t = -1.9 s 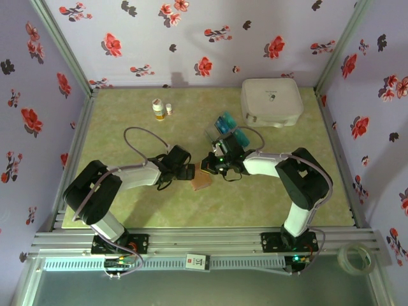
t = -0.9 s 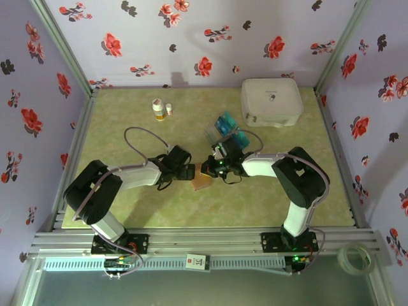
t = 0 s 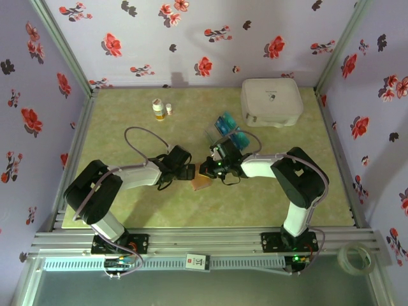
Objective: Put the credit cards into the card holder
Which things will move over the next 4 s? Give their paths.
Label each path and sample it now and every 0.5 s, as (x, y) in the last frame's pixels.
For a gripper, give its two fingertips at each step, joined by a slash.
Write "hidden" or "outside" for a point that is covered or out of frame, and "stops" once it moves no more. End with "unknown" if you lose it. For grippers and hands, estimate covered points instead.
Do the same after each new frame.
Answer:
robot's left gripper: (169, 170)/(190, 171) (169, 170)/(190, 171) (169, 170)/(190, 171) (162, 159)/(183, 159) (118, 137)/(141, 130) (103, 144)/(126, 138) (107, 145)/(129, 141) (112, 145)/(134, 142) (112, 144)/(134, 141)
robot's right gripper: (200, 173)/(200, 173) (200, 174)/(200, 174) (201, 174)/(202, 174) (189, 161)/(206, 165) (240, 122)/(263, 128) (289, 143)/(310, 154) (283, 147)/(305, 153) (280, 140)/(301, 146) (279, 140)/(300, 145)

